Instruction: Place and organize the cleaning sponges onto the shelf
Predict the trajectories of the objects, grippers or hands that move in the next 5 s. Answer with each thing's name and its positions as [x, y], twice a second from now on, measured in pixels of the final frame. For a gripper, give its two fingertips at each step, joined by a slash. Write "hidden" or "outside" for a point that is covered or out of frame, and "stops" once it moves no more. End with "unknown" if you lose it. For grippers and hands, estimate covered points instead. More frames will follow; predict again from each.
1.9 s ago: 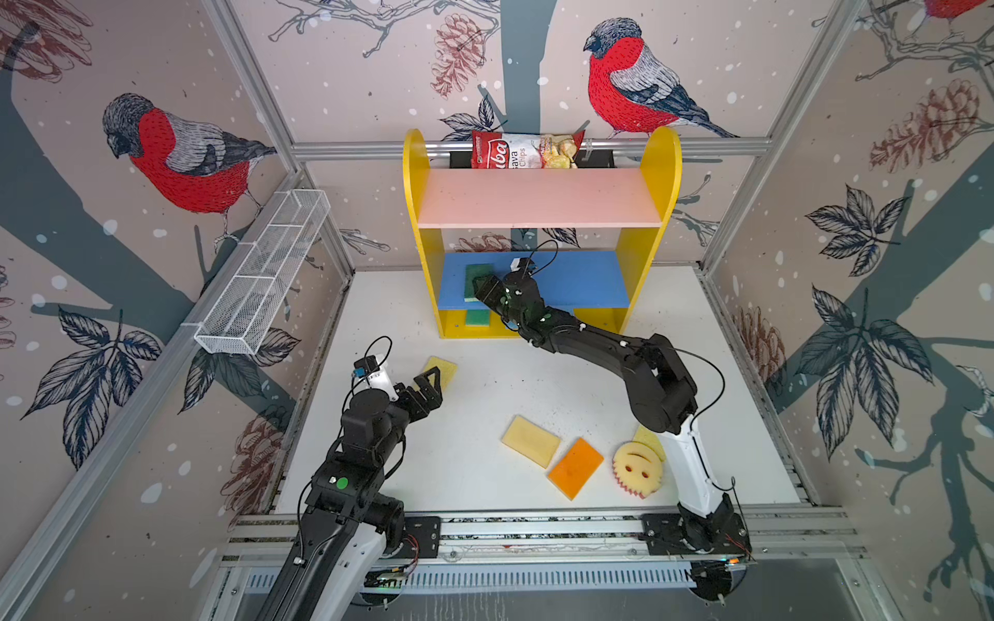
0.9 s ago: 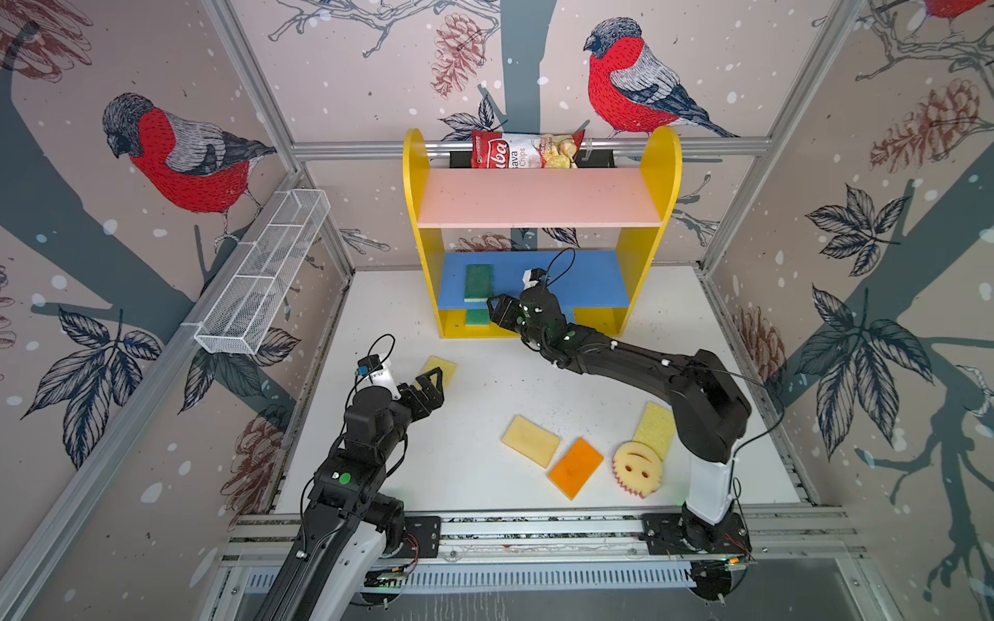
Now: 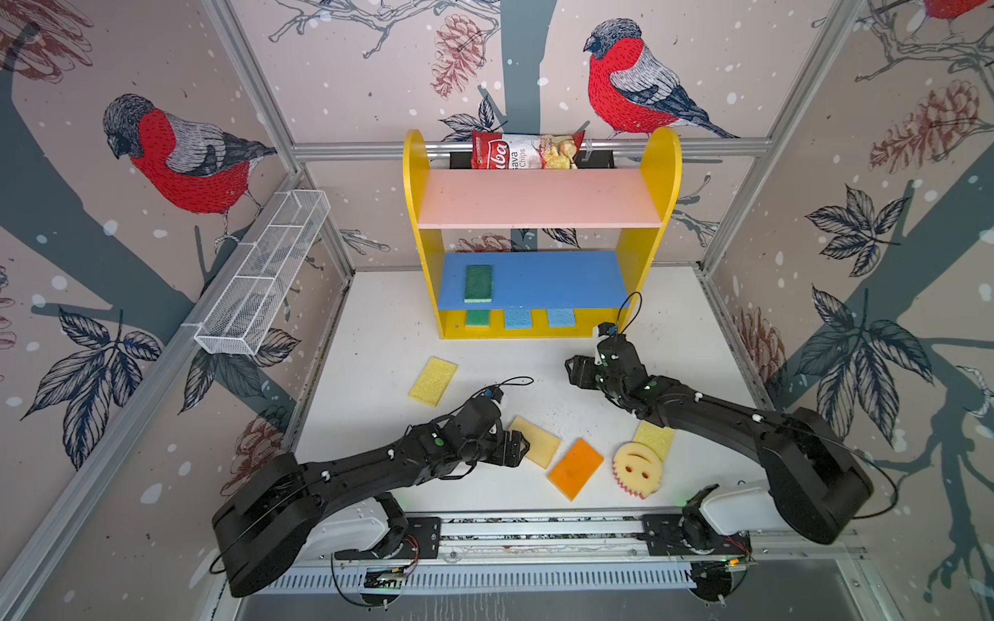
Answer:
orange sponge with pale yellow side: [533, 441] [547, 438] [547, 433] [540, 433] [535, 421] [532, 405] [528, 389] [516, 370] [515, 371] [527, 357] [535, 343]
robot's left gripper: [498, 441]/[528, 446] [519, 425]/[540, 427] [524, 385]/[546, 384] [472, 376]/[498, 369] [462, 381]/[489, 374] [509, 375]/[529, 374] [521, 372]/[524, 372] [508, 352]/[510, 352] [512, 359]/[514, 358] [503, 360]/[527, 357] [491, 361]/[517, 359]
robot's right gripper: [566, 363]/[589, 365] [566, 381]/[587, 381] [569, 396]/[589, 395] [530, 415]/[541, 411] [526, 388]/[526, 388] [514, 366]/[514, 366] [527, 366]/[543, 362] [533, 399]/[558, 384] [499, 398]/[521, 379] [526, 370]/[528, 369] [548, 351]/[549, 350]

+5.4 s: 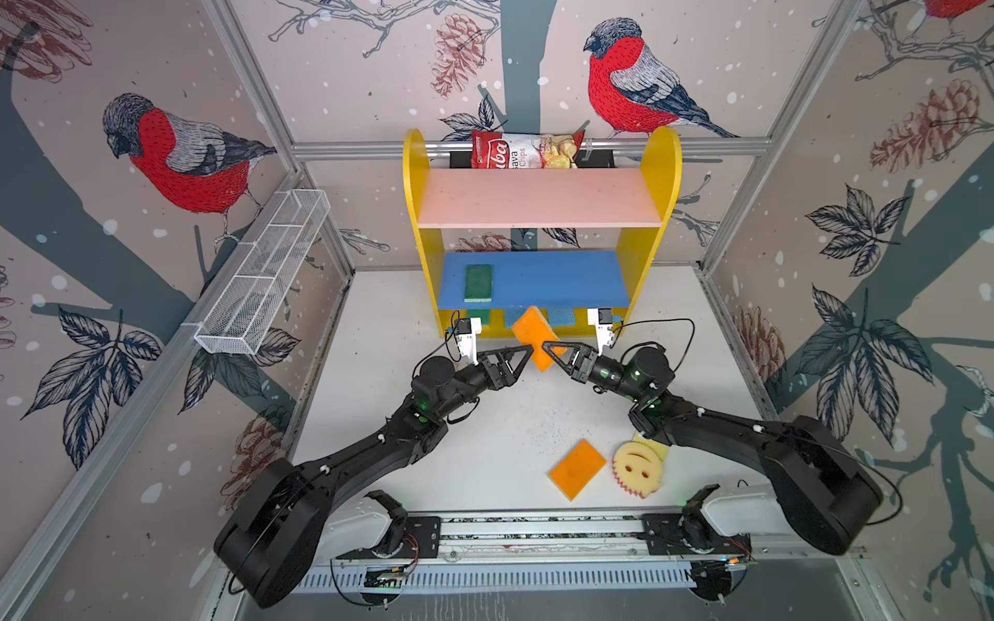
orange sponge with pale yellow side: [536, 337] [535, 338] [535, 338] [536, 342] [537, 328] [534, 301] [522, 288] [514, 285] stops
robot's left gripper: [514, 350]/[532, 349] [532, 335]/[534, 335] [529, 333]/[530, 333] [531, 336]/[532, 336] [507, 339]/[528, 339] [441, 355]/[474, 351] [402, 382]/[436, 372] stops
robot's right gripper: [543, 345]/[544, 345] [545, 346]/[545, 346] [555, 336]/[555, 337] [546, 351]/[548, 350] [551, 337]/[551, 337] [535, 306]/[536, 307] [522, 294]/[523, 295] [515, 290]/[517, 291] [515, 289]/[519, 293] [516, 287]/[521, 293] [519, 282]/[527, 291]

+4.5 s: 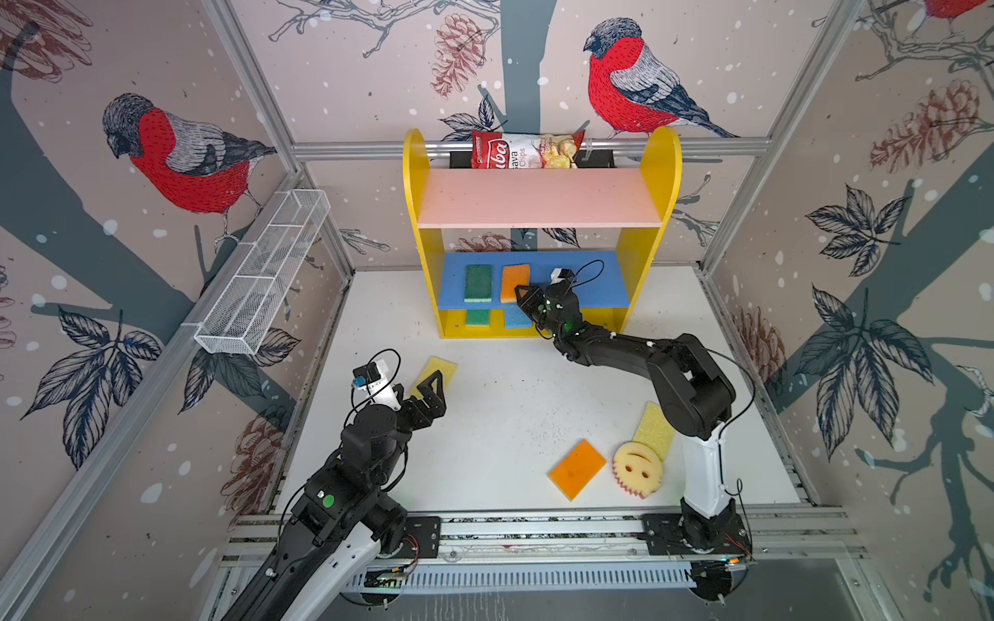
robot's left gripper: [403, 385]/[439, 373] [403, 385]/[439, 373] [402, 385]/[439, 373] [403, 385]/[439, 373] [402, 385]/[438, 373] [401, 385]/[437, 373] [400, 386]/[436, 374] [401, 387]/[437, 375] [403, 387]/[440, 375] [407, 386]/[442, 375] [496, 415]/[530, 426]
robot's right gripper: [516, 287]/[521, 293] [519, 282]/[527, 291] [513, 276]/[528, 289] [505, 279]/[525, 290] [511, 279]/[533, 292] [525, 286]/[541, 295] [523, 304]/[524, 304] [518, 301]/[518, 302] [518, 302]/[518, 302] [529, 311]/[529, 311] [580, 330]/[596, 343]

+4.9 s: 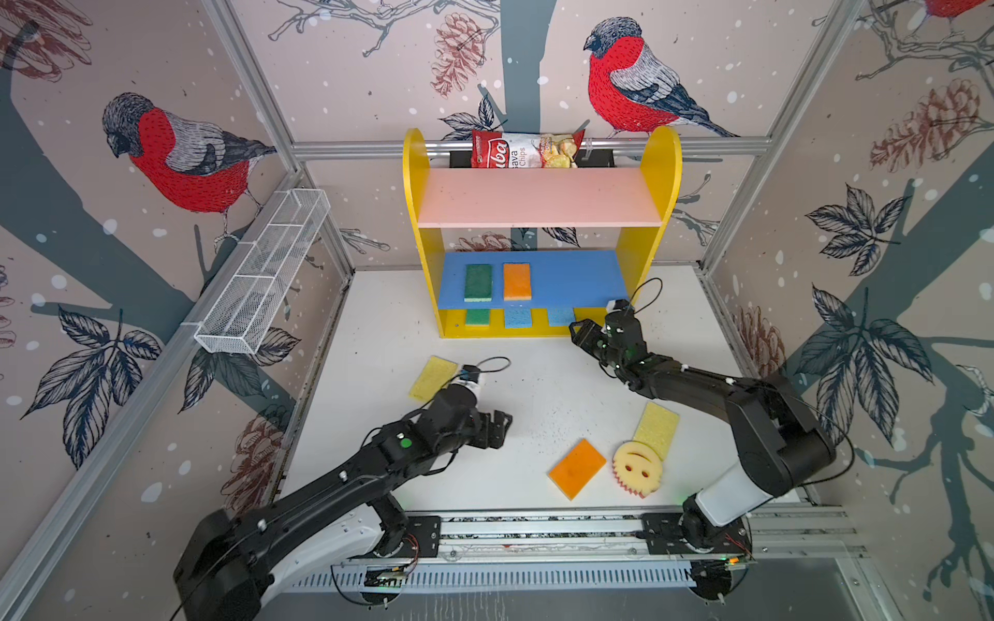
orange sponge: [576, 467] [576, 467] [584, 463] [555, 433] [518, 397] [505, 372] [509, 355] [527, 335] [565, 310] [564, 297] [564, 289]
robot's left gripper: [477, 412]/[511, 419] [545, 430]/[575, 450] [580, 444]/[589, 452] [558, 413]/[560, 413] [505, 372]/[507, 372] [490, 362]/[491, 362] [484, 363]/[486, 362] [457, 364]/[491, 355] [448, 364]/[483, 354] stops
robot's right gripper: [570, 326]/[585, 337] [615, 341]/[631, 357] [639, 349]/[654, 366] [619, 350]/[639, 366] [560, 356]/[579, 361] [507, 378]/[520, 376] [500, 380]/[501, 380] [537, 336]/[538, 336] [568, 317]/[569, 317] [568, 301]/[569, 301] [566, 294]/[568, 294]

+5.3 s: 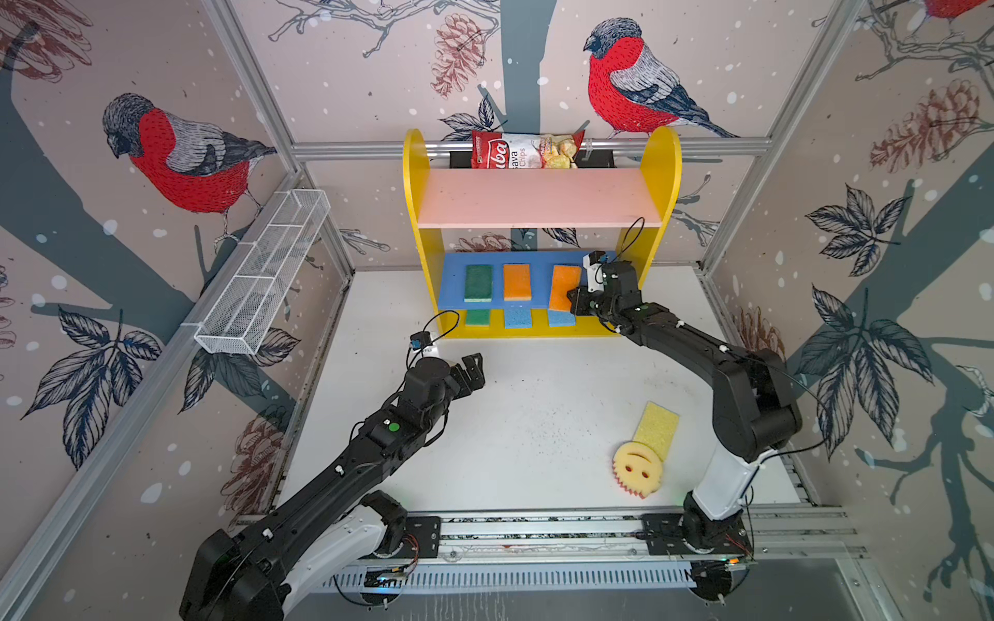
robot's left gripper: [445, 368]/[480, 356] [445, 369]/[479, 357] [445, 370]/[479, 358] [444, 374]/[478, 361] [444, 376]/[478, 363] [444, 376]/[478, 364] [446, 375]/[480, 363] [446, 375]/[480, 363] [451, 380]/[484, 370] [464, 374]/[497, 365] [473, 369]/[505, 361]
robot's right gripper: [568, 294]/[570, 294] [563, 289]/[573, 290] [564, 279]/[579, 279] [569, 299]/[570, 299] [560, 307]/[561, 307] [562, 301]/[562, 301] [559, 303]/[560, 303] [571, 315]/[572, 316] [620, 371]/[643, 381] [651, 389]/[676, 409] [650, 394]/[670, 411]

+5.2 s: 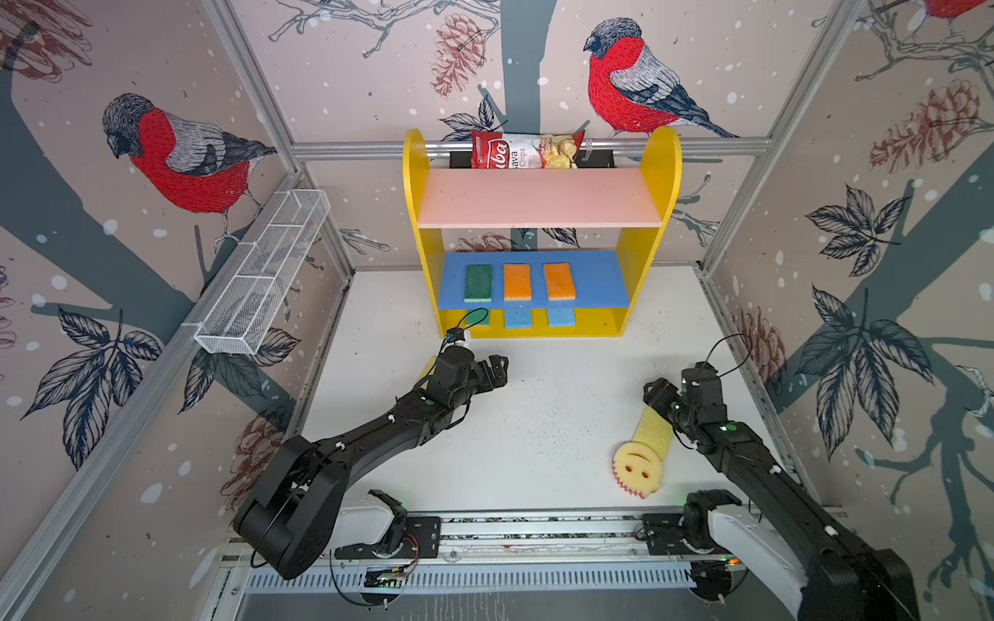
yellow rectangular sponge: [654, 430] [654, 430] [654, 430] [654, 430] [645, 427] [626, 420] [604, 403] [569, 381] [538, 377] [517, 375] [495, 373]
robot's left gripper: [475, 368]/[506, 360] [490, 359]/[520, 352] [494, 358]/[524, 353] [497, 360]/[527, 355] [499, 359]/[528, 353] [497, 355]/[526, 349] [472, 355]/[504, 347] [490, 366]/[518, 361] [512, 378]/[537, 376] [515, 370]/[516, 369] [491, 357]/[493, 357]
robot's right gripper: [645, 387]/[664, 402] [612, 347]/[619, 349] [636, 374]/[660, 390] [656, 408]/[678, 430] [654, 411]/[671, 429] [636, 409]/[641, 415] [621, 397]/[622, 397] [577, 365]/[577, 365] [543, 365]/[543, 365] [524, 367]/[526, 367] [519, 367]/[534, 363]

